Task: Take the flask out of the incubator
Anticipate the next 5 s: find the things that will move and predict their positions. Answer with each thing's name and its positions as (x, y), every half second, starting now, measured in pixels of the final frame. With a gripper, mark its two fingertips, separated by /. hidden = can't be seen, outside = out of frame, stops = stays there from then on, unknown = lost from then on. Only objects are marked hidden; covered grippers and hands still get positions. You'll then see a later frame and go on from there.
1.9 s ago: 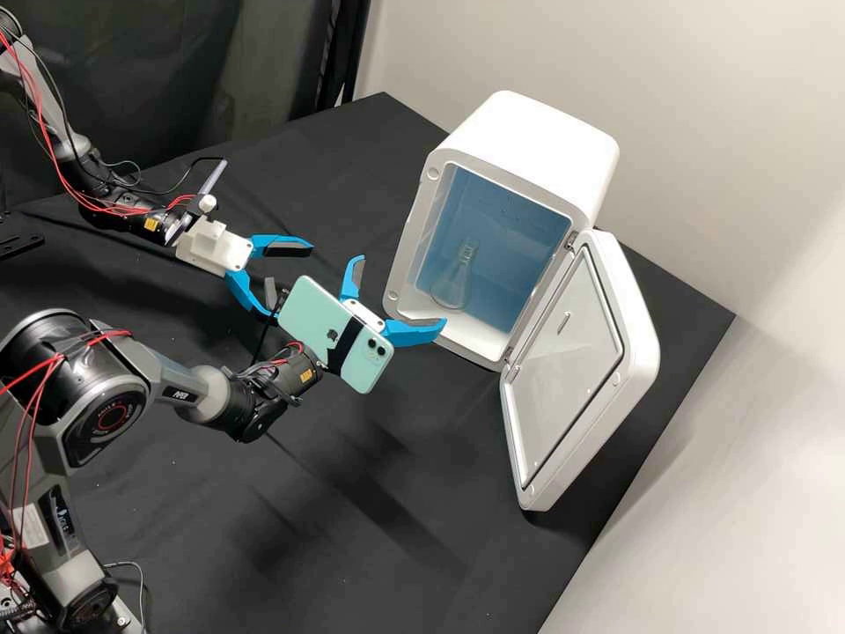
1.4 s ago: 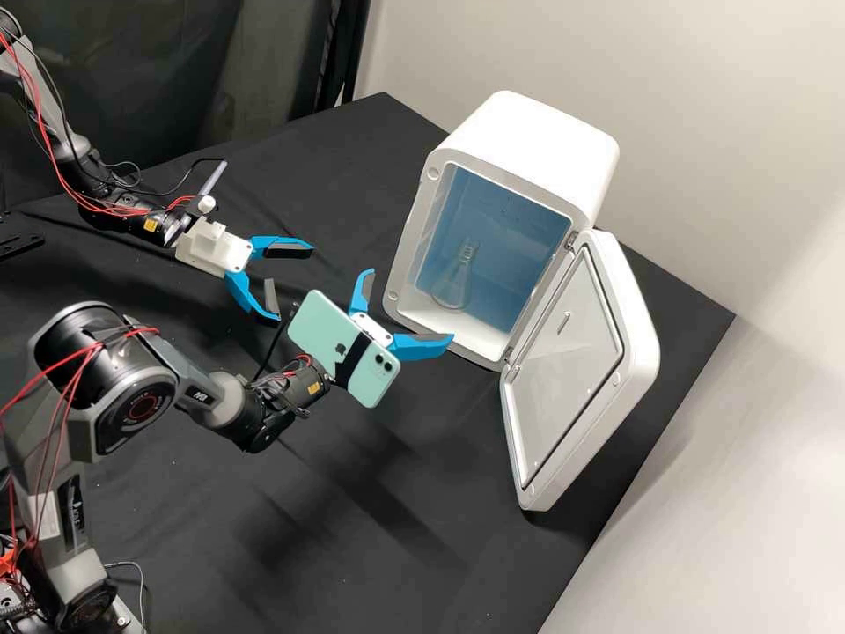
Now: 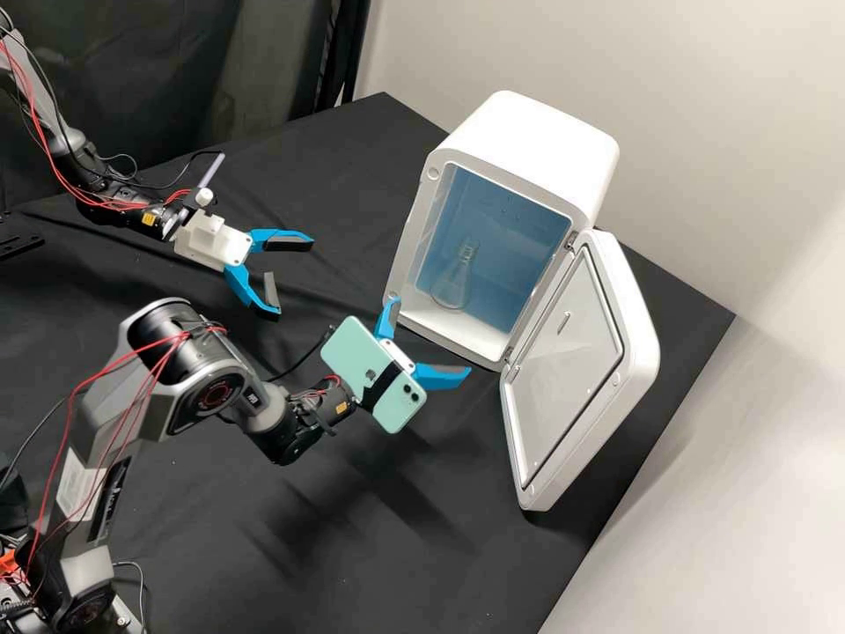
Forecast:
right gripper: (399, 297)/(471, 369) (381, 270)/(457, 332) (401, 281)/(475, 349) (396, 288)/(471, 348) (386, 300)/(463, 344) (409, 317)/(483, 369) (420, 295)/(493, 351) (411, 279)/(485, 329) (417, 280)/(490, 327) (421, 275)/(493, 321) (424, 269)/(495, 313)

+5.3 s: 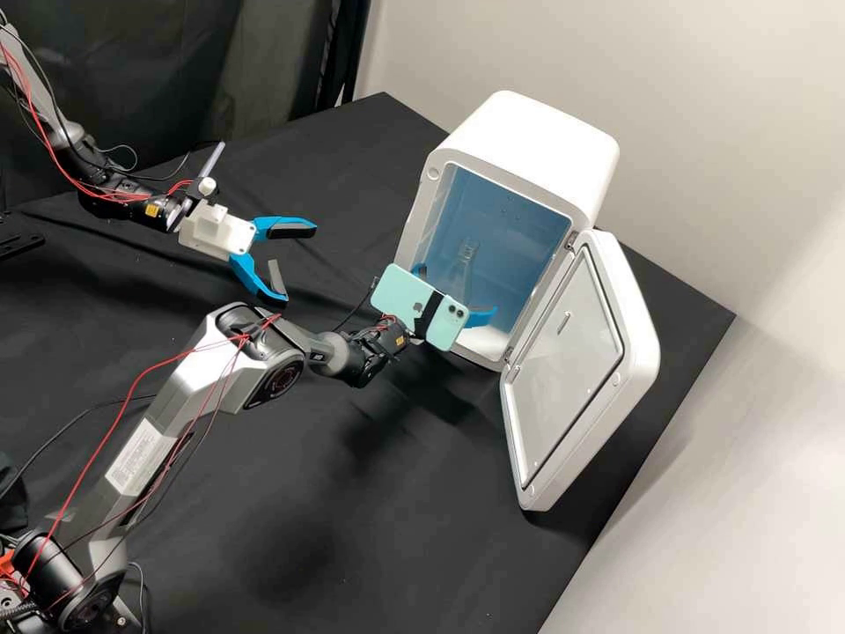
right gripper: (425, 266)/(496, 309) (427, 267)/(499, 310) (430, 268)/(501, 311) (433, 262)/(504, 304) (432, 262)/(503, 304) (430, 269)/(502, 311) (431, 270)/(503, 314) (432, 272)/(502, 316) (432, 272)/(502, 317) (434, 266)/(500, 307) (444, 263)/(493, 298)

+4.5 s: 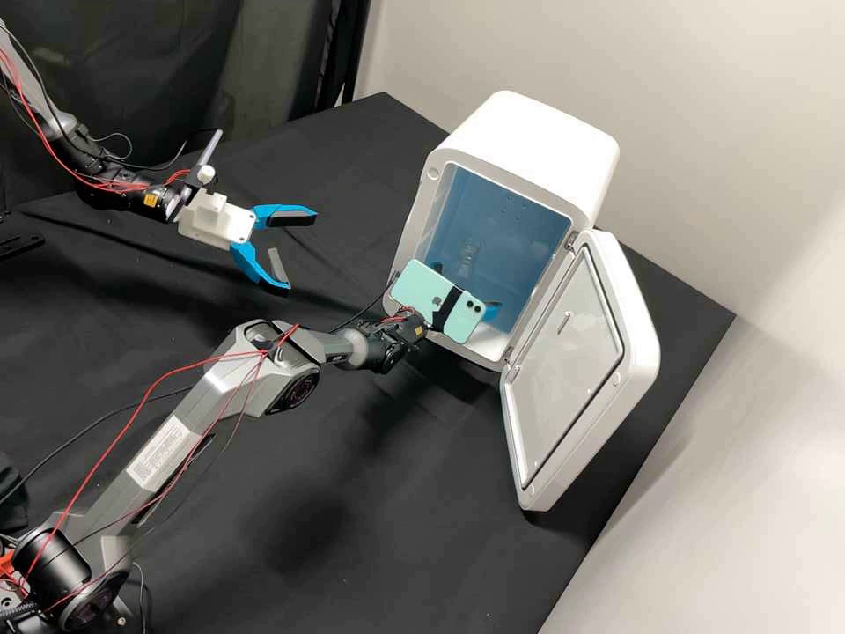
right gripper: (434, 266)/(500, 306) (444, 263)/(493, 298) (450, 267)/(487, 293) (450, 266)/(487, 291) (444, 269)/(479, 293) (440, 269)/(474, 293) (438, 269)/(474, 293) (437, 269)/(477, 296) (432, 264)/(484, 301) (437, 249)/(501, 292) (437, 251)/(504, 296)

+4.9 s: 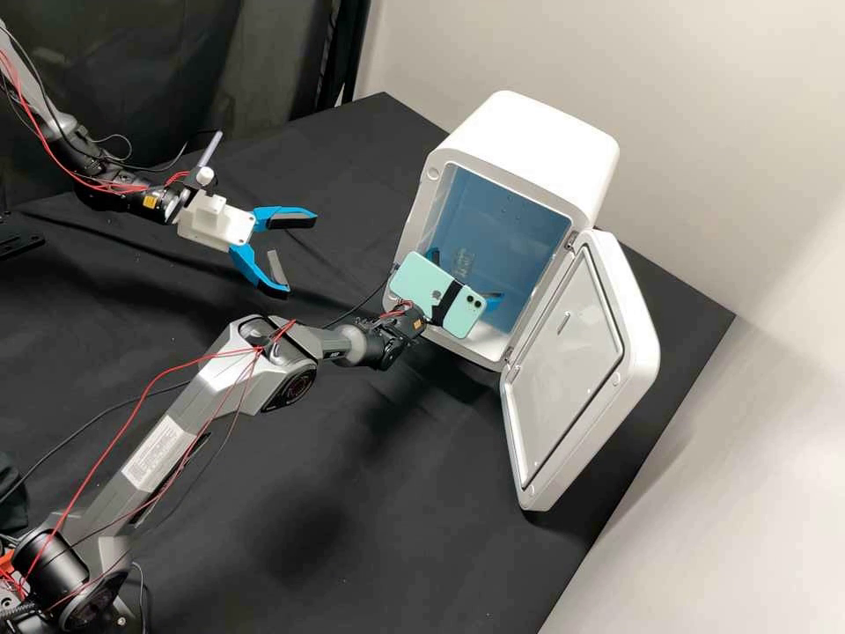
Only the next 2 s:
left gripper: (316, 217)/(288, 291) (316, 218)/(288, 292) (316, 218)/(288, 292) (312, 235)/(277, 304) (310, 247)/(271, 312)
right gripper: (437, 250)/(504, 295) (435, 255)/(501, 302) (431, 263)/(491, 314) (436, 265)/(486, 306) (440, 267)/(483, 301)

